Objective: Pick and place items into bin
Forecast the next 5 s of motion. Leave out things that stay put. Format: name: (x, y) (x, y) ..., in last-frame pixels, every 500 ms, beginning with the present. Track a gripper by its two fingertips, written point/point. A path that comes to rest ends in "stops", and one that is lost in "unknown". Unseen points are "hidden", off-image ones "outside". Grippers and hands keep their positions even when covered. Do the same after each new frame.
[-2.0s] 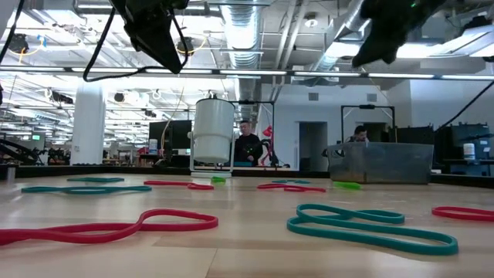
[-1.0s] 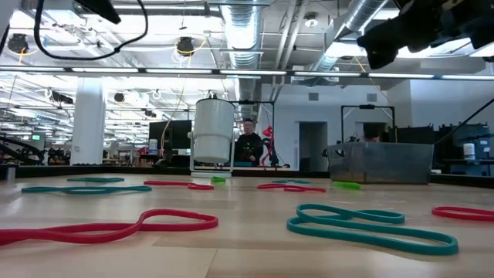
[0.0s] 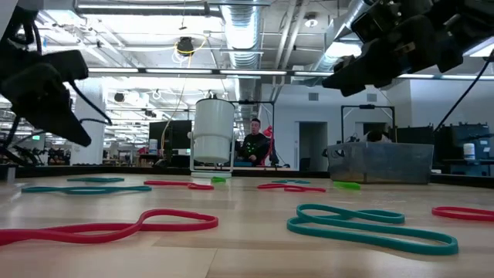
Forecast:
teal rubber band: (96, 180) (96, 180) (96, 180) (96, 180) (96, 180) (98, 180) (98, 180) (98, 180) (124, 162) (209, 102) (216, 131)
robot's left gripper: (88, 144)/(88, 143) (97, 159)/(98, 158) (97, 163)/(99, 162) (106, 162)/(106, 161) (104, 174)/(104, 173) (106, 182)/(106, 182) (112, 183)/(113, 182) (108, 185)/(110, 185) (145, 157)/(145, 157) (207, 92)/(207, 92) (217, 111)/(217, 111)
robot's right gripper: (328, 82)/(323, 84) (326, 80)/(321, 82) (326, 80)/(321, 82) (326, 80)/(321, 82) (326, 80)/(320, 82) (326, 81)/(320, 82) (327, 82)/(321, 83) (327, 82)/(321, 83) (315, 65)/(311, 67) (267, 68)/(265, 70) (218, 110)/(218, 110)

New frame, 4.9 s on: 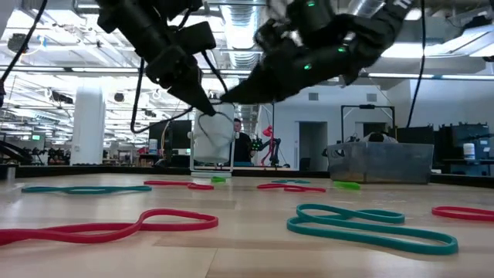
teal rubber band: (216, 128) (213, 143) (212, 149) (211, 148) (210, 147) (211, 150) (210, 150) (212, 147) (213, 144) (237, 149) (261, 155)
robot's right gripper: (221, 99)/(221, 100) (214, 110)/(215, 110) (223, 124)/(225, 122) (219, 117)/(219, 114) (217, 116)/(217, 114) (229, 122)/(231, 119) (217, 110)/(219, 108) (215, 115)/(217, 114) (218, 119)/(220, 118) (220, 121)/(220, 121) (250, 131)/(250, 131)

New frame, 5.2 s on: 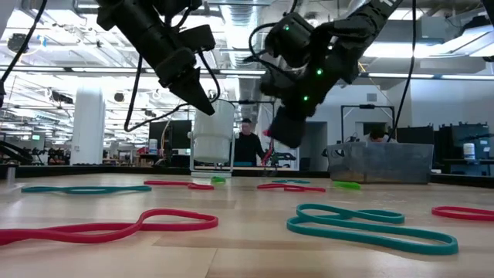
teal rubber band: (270, 157) (318, 142) (355, 147) (371, 158) hidden hidden hidden hidden hidden hidden hidden
robot's left gripper: (212, 114)/(213, 114) (207, 118)/(208, 118) (204, 123)/(205, 123) stops
robot's right gripper: (280, 127)/(280, 127) (330, 94)/(330, 94) (371, 138)/(371, 138) (381, 149)/(381, 149) (390, 146)/(391, 146) (378, 155)/(378, 155) (378, 161)/(381, 160) (378, 166)/(382, 165) (364, 155)/(371, 154) (366, 158)/(373, 158) (326, 118)/(329, 120)

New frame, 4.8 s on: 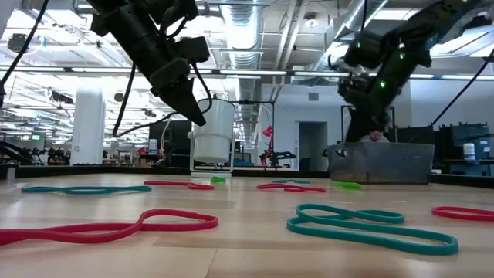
teal rubber band: (291, 181) (291, 181) (291, 181) (291, 181) (291, 181) (291, 181) (291, 181) (301, 133) (360, 135) (420, 137) hidden
translucent gray plastic bin: (380, 163) (380, 162) (380, 160) (397, 162) (406, 163) stops
robot's right gripper: (346, 145)/(349, 145) (309, 121)/(311, 123) (289, 166)/(293, 165) (290, 173)/(293, 172) (300, 170)/(302, 168) (295, 185)/(298, 183) (294, 186)/(295, 186) (303, 118)/(303, 118) (391, 75)/(391, 75) (418, 128)/(418, 128) (422, 149)/(422, 149)

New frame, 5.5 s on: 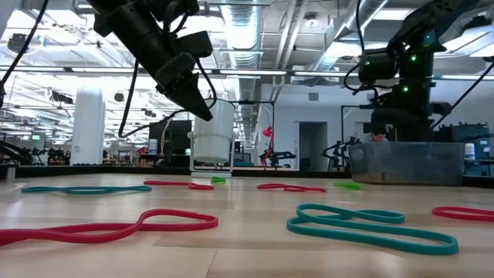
robot's left gripper: (210, 119)/(211, 119) (210, 119)/(211, 119) (210, 119)/(211, 119) (210, 119)/(211, 119) (210, 119)/(211, 119) (210, 119)/(211, 119) (210, 119)/(212, 118) (213, 116)/(215, 116) (217, 114)/(219, 113) (223, 109)/(225, 107) (232, 96)/(235, 94)
robot's right gripper: (409, 151)/(409, 151) (407, 163)/(407, 163) (391, 159)/(394, 159) (371, 108)/(374, 108) (449, 56)/(445, 63) outside outside outside outside outside (403, 78)/(403, 78)

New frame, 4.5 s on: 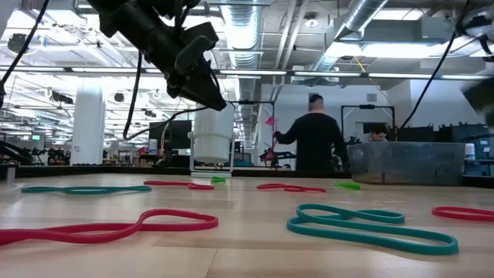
teal rubber band: hidden (401, 83) (401, 117) hidden hidden hidden hidden hidden hidden hidden hidden
translucent gray plastic bin: (406, 163) (406, 163) (406, 163) (409, 162) (413, 161) (414, 161) (404, 161) (390, 163) stops
robot's left gripper: (223, 109)/(225, 107) (232, 96)/(235, 94) (231, 98)/(234, 96) (227, 103)/(230, 101) (219, 111)/(223, 109) (218, 112)/(221, 110) (218, 112)/(221, 110) (217, 112)/(221, 110) (199, 125)/(202, 121) (132, 148)/(130, 145) (128, 200)/(127, 201)
robot's right gripper: outside (403, 78)/(403, 78) (402, 95)/(402, 95) (405, 140)/(405, 140) (403, 164)/(404, 163) (403, 163)/(406, 160) (388, 166)/(390, 164) (364, 152)/(366, 149) (350, 89)/(351, 87) (361, 30)/(361, 34) (389, 4)/(381, 15)

